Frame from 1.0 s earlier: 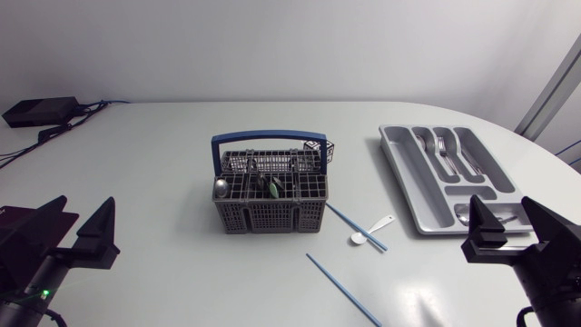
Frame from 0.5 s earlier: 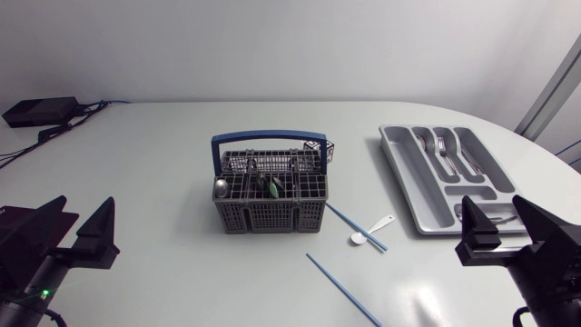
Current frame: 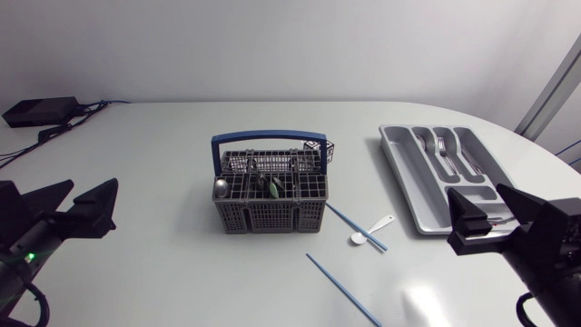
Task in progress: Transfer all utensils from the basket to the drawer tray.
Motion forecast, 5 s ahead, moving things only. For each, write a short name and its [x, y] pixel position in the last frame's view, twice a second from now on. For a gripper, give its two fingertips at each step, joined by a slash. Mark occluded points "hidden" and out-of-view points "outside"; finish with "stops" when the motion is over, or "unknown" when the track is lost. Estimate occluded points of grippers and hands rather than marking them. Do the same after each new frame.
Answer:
blue chopstick: [346, 292] [346, 292] [346, 292] [346, 292] [345, 291] [347, 287] [369, 275] [401, 234] [427, 192] [426, 173] [413, 184]
metal spoon: [225, 200] [225, 200] [225, 200] [225, 200] [225, 200] [225, 200] [225, 200] [226, 200] [224, 193] [214, 166] [209, 139]
robot's left gripper: [73, 181]/[121, 180] [131, 182]/[169, 190] [169, 181]/[200, 192] [191, 184]/[219, 198] [207, 180]/[233, 193] [217, 181]/[238, 190] [223, 187]/[232, 191] [230, 188]/[231, 189] [224, 179]/[225, 179] [208, 148]/[208, 148] [194, 119]/[195, 119]
robot's right gripper: [445, 191]/[497, 188] [410, 181]/[457, 172] [355, 261]/[381, 233] [345, 301]/[360, 277] [347, 305]/[354, 292] [351, 297]/[351, 296] [375, 282]/[375, 282] [405, 243]/[406, 242] [428, 201]/[429, 201] [427, 178]/[427, 178] [411, 193]/[415, 193]

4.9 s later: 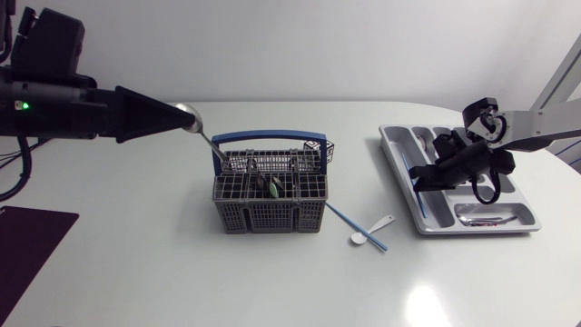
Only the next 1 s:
metal spoon: [203, 134] [231, 158] [238, 194]
robot's left gripper: [193, 120]/[194, 120] [223, 153]/[223, 154] [235, 204]/[235, 204]
robot's right gripper: [415, 192]/[415, 192] [402, 186]/[427, 182] [350, 220]/[370, 202]

